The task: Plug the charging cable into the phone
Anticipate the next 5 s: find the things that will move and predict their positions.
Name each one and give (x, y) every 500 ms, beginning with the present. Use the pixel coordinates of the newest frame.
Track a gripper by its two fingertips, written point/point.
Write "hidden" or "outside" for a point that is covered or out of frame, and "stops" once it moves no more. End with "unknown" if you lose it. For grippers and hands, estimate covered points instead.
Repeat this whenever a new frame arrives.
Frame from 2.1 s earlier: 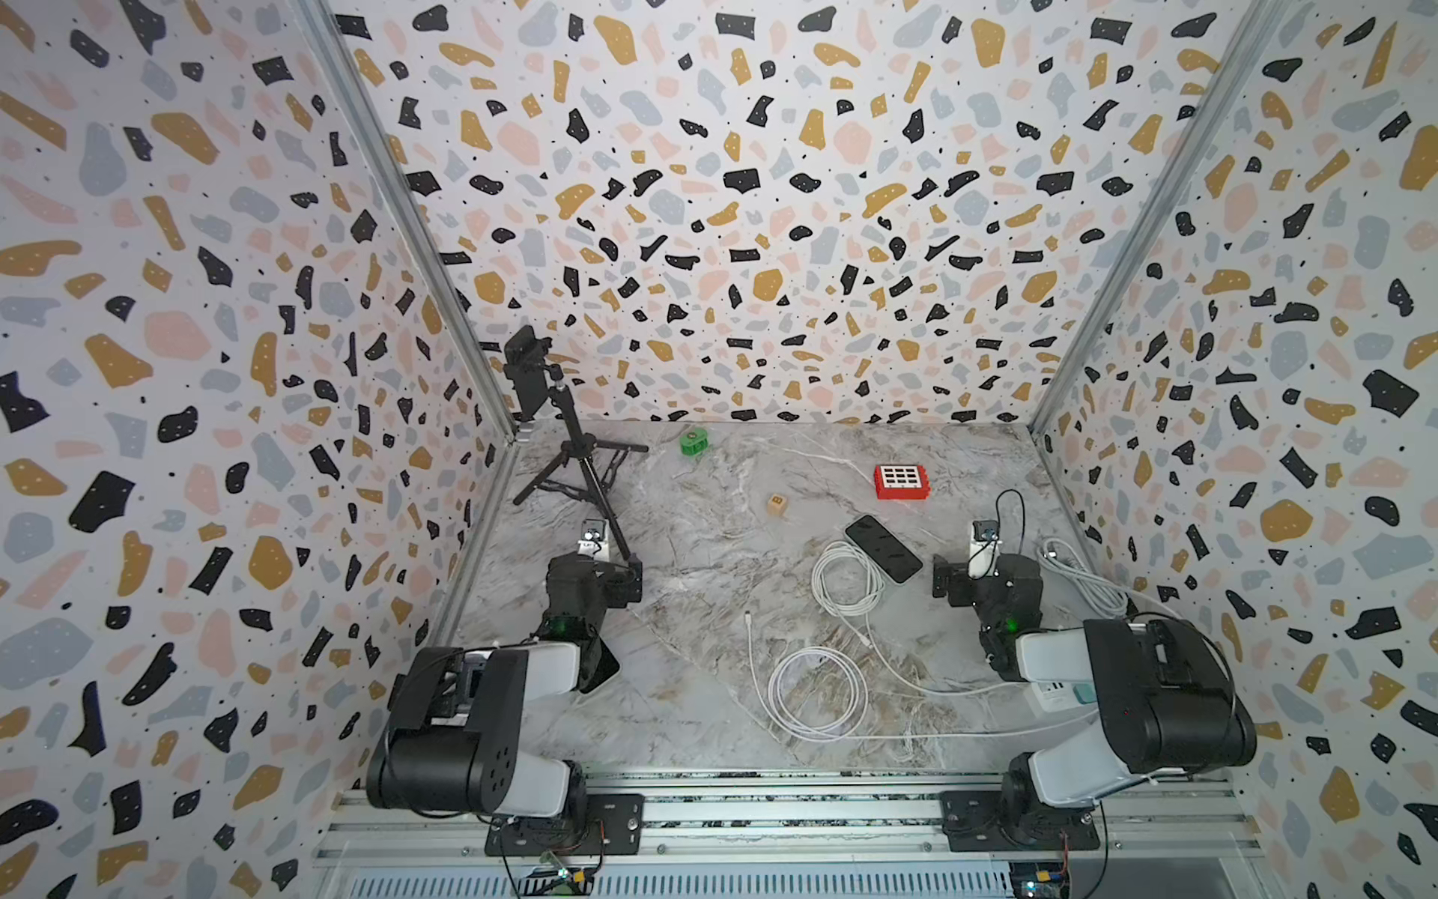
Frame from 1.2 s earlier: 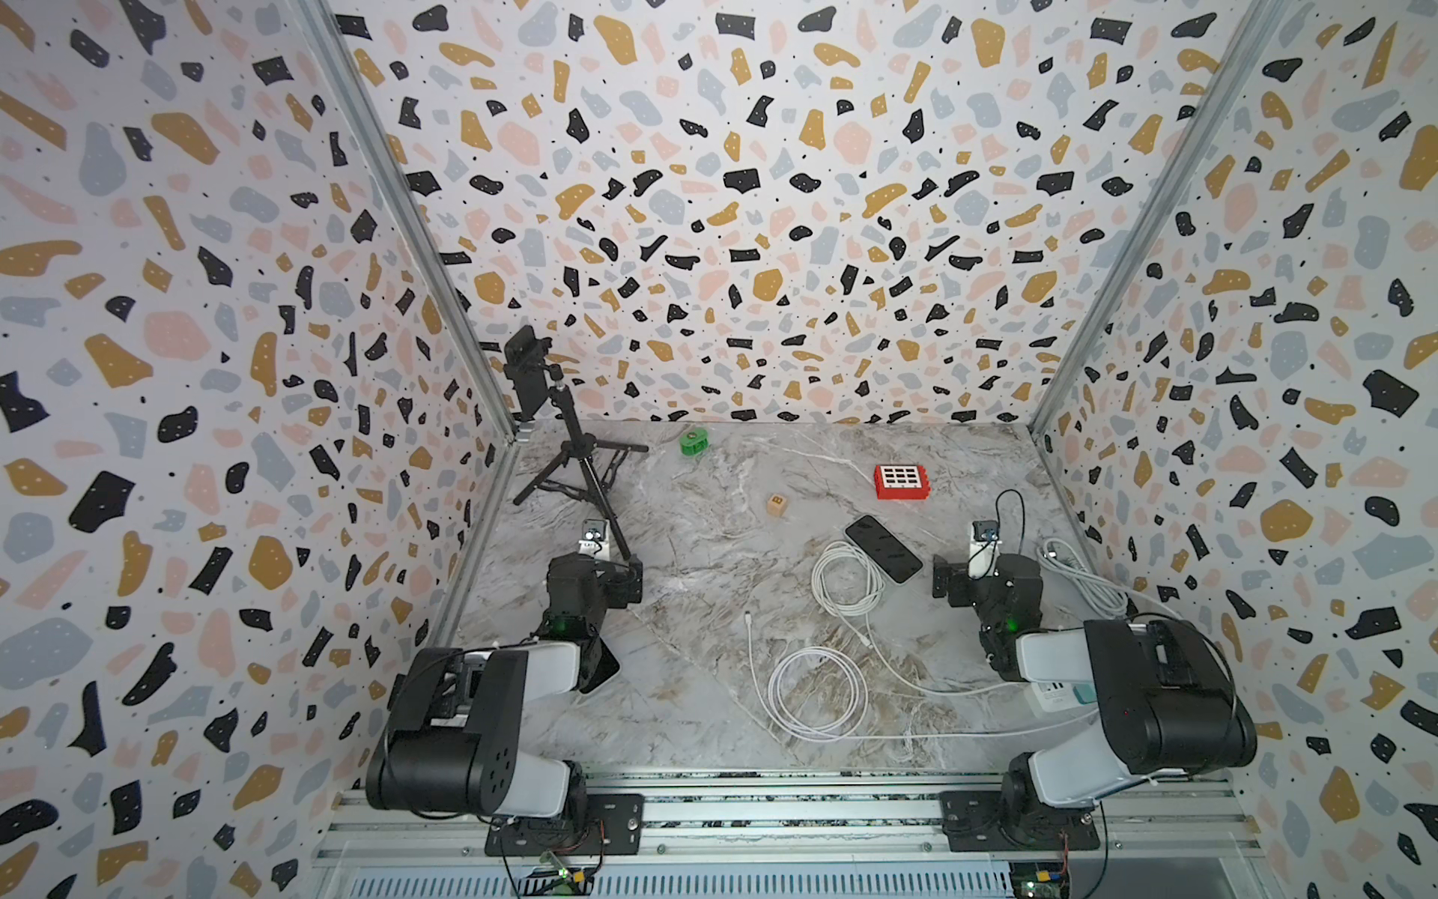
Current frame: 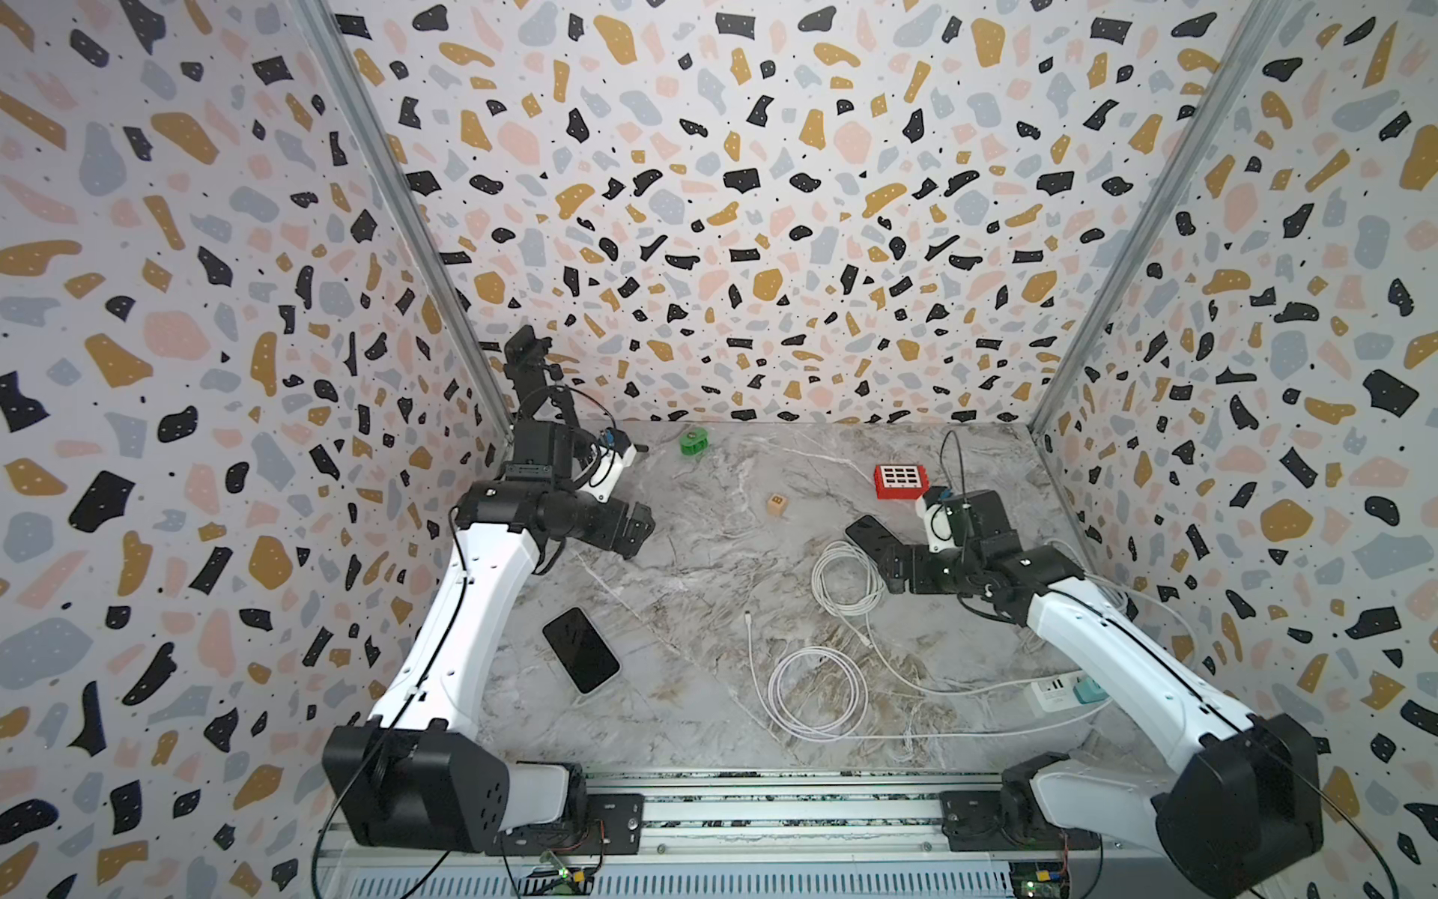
left gripper: (652, 517)/(634, 553) (637, 533)/(620, 565) (635, 522)/(627, 556) (632, 520)/(628, 556) (646, 537)/(642, 563) (667, 558)/(658, 578) (686, 569)/(668, 592) (701, 580)/(686, 599) (707, 585)/(702, 592) (713, 569)/(711, 575) (717, 569)/(715, 575)
right gripper: (888, 557)/(890, 589) (839, 593)/(842, 627) (767, 601)/(778, 634) (728, 621)/(736, 649) (726, 623)/(734, 647) (728, 628)/(738, 651) (727, 626)/(739, 649) (718, 619)/(732, 643) (717, 623)/(734, 648) (716, 622)/(741, 645) (712, 587)/(723, 605)

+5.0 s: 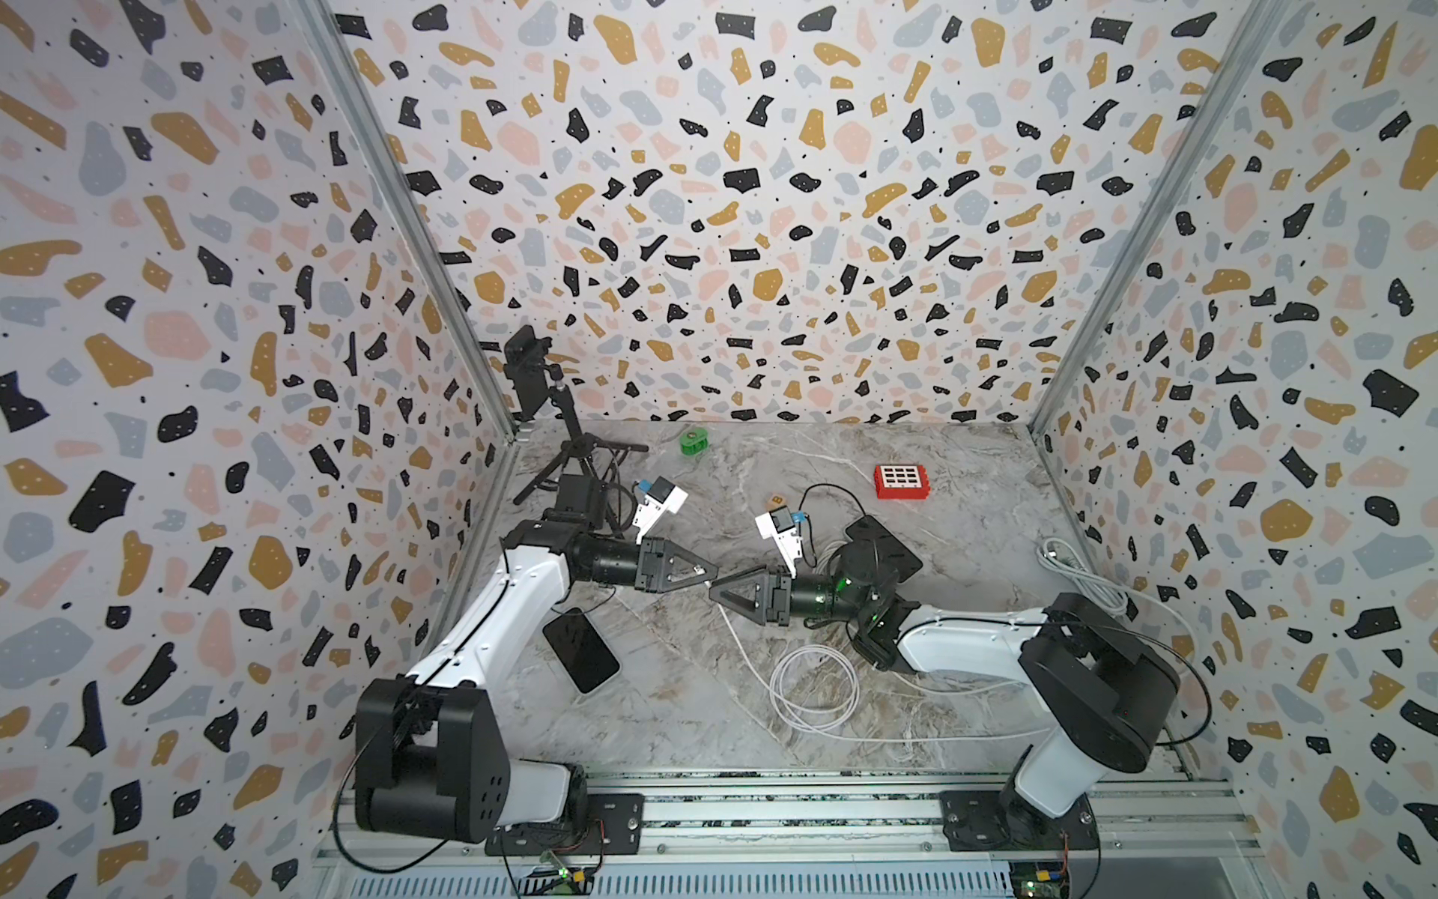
left gripper: (717, 569)/(715, 575) (719, 569)/(717, 575) (715, 564)/(712, 571) (715, 564)/(712, 571) (715, 562)/(712, 569) (710, 560)/(708, 566) (710, 560)/(708, 566) (711, 560)/(708, 567) (681, 565)/(675, 576) (625, 583)/(623, 602) (598, 605)/(586, 632)
right gripper: (712, 587)/(723, 605) (705, 589)/(717, 602) (703, 596)/(710, 607) (701, 596)/(708, 607) (692, 593)/(697, 605) stops

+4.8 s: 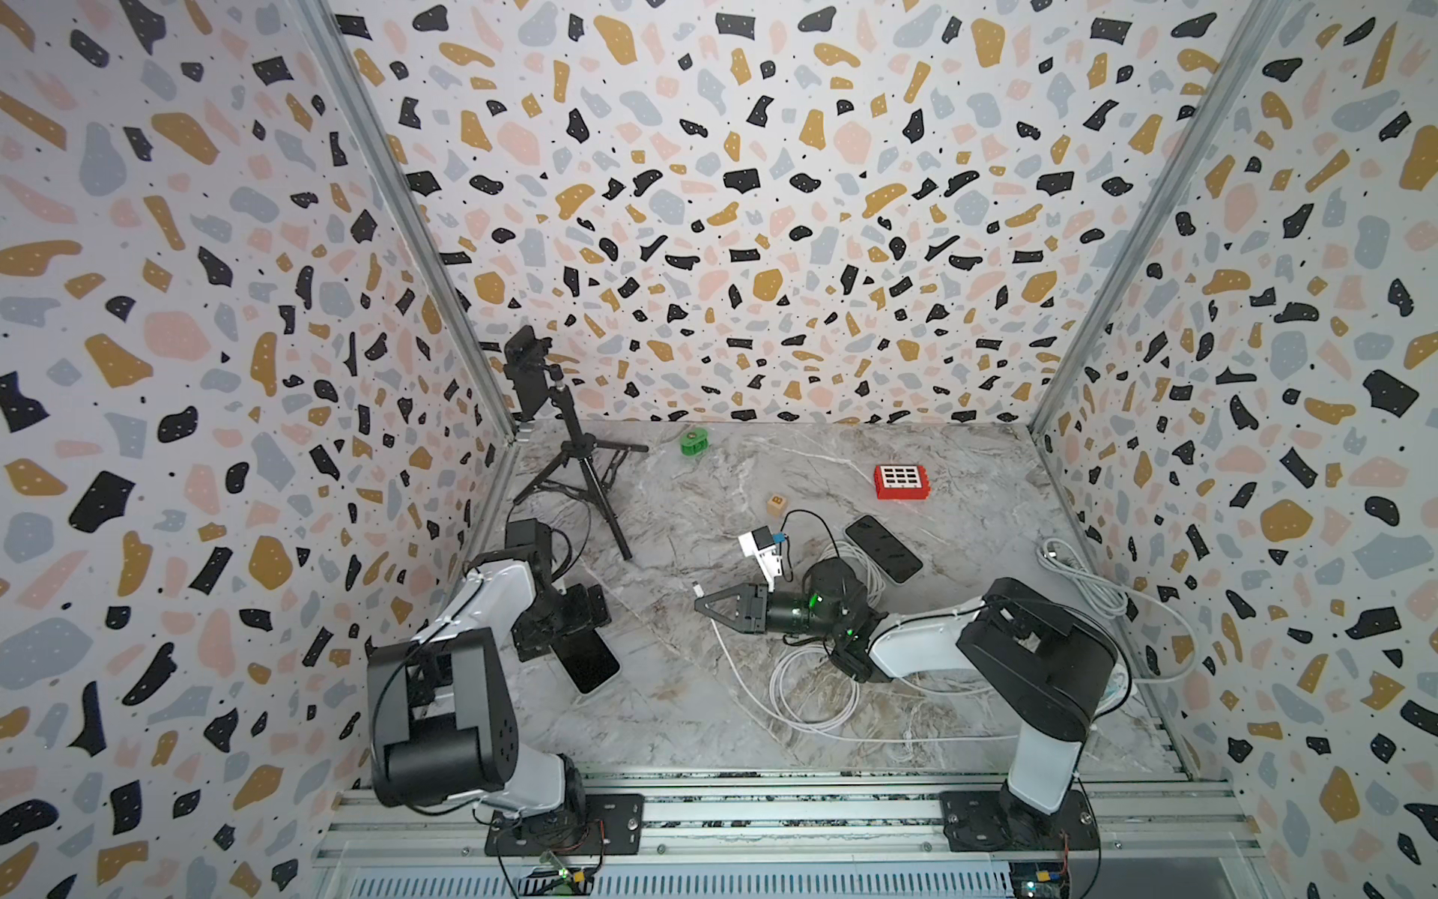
black smartphone: (580, 650) (575, 651) (586, 632) (606, 608) (622, 591) (639, 574) (654, 607) (645, 655) stops
left gripper: (602, 598)/(607, 623) (594, 614)/(562, 643) (599, 603)/(556, 634) (616, 587)/(576, 611) (637, 580)/(596, 590) (657, 572)/(616, 570) (676, 600)/(638, 628) (656, 637)/(638, 675) stops
right gripper: (692, 600)/(694, 607) (689, 594)/(691, 602) (681, 596)/(683, 605) (690, 601)/(693, 610) (714, 601)/(716, 610) (737, 602)/(739, 611) (750, 623)/(752, 632) (739, 667)/(744, 673) (712, 681)/(716, 688) stops

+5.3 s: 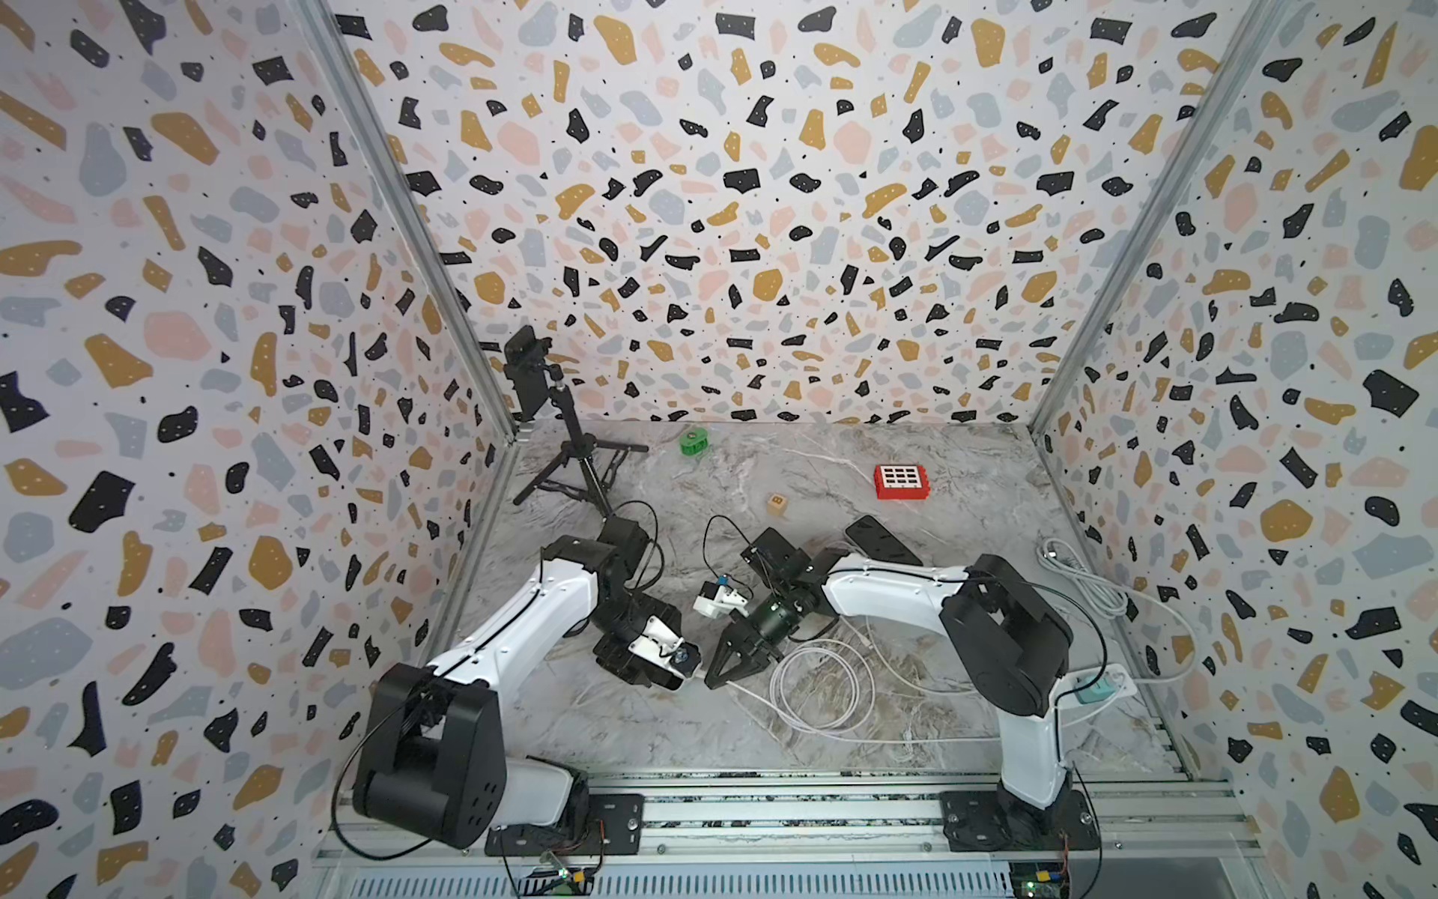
left gripper: (652, 643)/(629, 681) (650, 642)/(628, 680) (649, 641)/(627, 679) (654, 642)/(635, 673) (658, 643)/(643, 668) (636, 644)/(634, 672) (621, 644)/(640, 676) stops
right gripper: (705, 679)/(710, 685) (702, 674)/(707, 681) (699, 670)/(703, 676) (704, 646)/(709, 654) (710, 623)/(715, 632) (728, 620)/(730, 627) stops

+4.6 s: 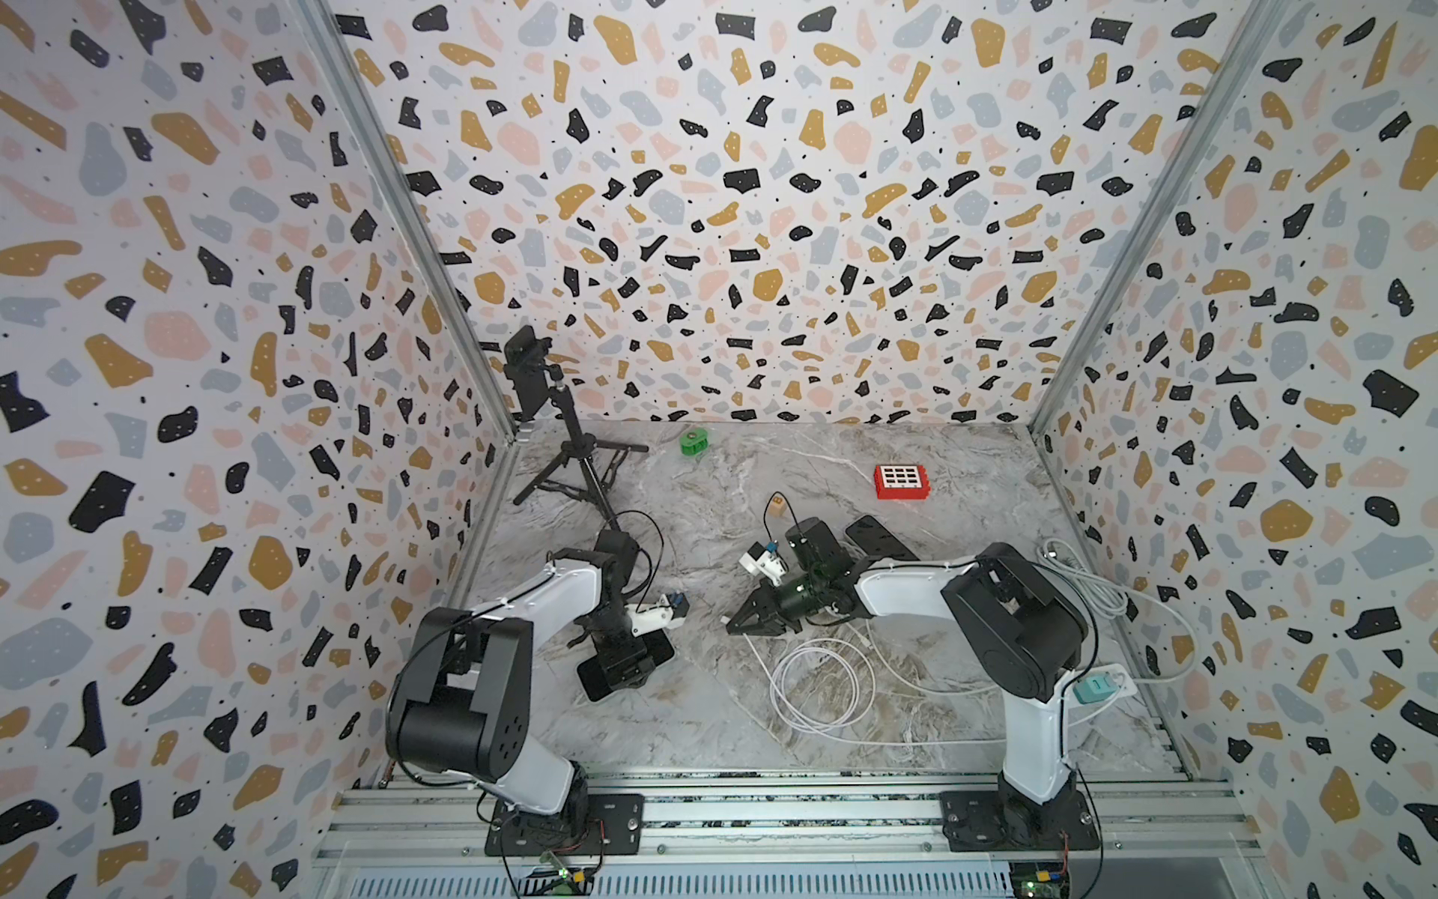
left gripper: (620, 643)/(640, 676) (619, 641)/(638, 675) (642, 645)/(642, 686) stops
right gripper: (726, 625)/(728, 632) (723, 627)/(726, 634) (720, 661)/(724, 667) (715, 665)/(720, 672) (724, 683)/(729, 690) (722, 678)/(726, 684) (710, 670)/(715, 677) (715, 674)/(719, 681) (715, 672)/(719, 679) (715, 670)/(719, 677) (720, 681)/(725, 688)

